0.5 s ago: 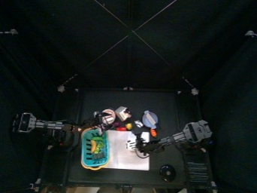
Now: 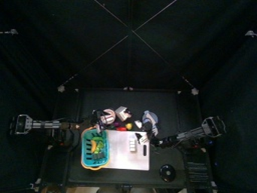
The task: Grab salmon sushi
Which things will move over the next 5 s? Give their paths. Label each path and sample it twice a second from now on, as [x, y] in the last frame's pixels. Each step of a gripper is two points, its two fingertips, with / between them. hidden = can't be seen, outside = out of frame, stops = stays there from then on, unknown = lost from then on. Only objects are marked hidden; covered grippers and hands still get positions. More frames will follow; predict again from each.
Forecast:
robot's right gripper: [136, 133]/[143, 128] [141, 118]/[148, 113] [142, 115]/[149, 111] [143, 113]/[150, 109] [142, 115]/[149, 110] stops

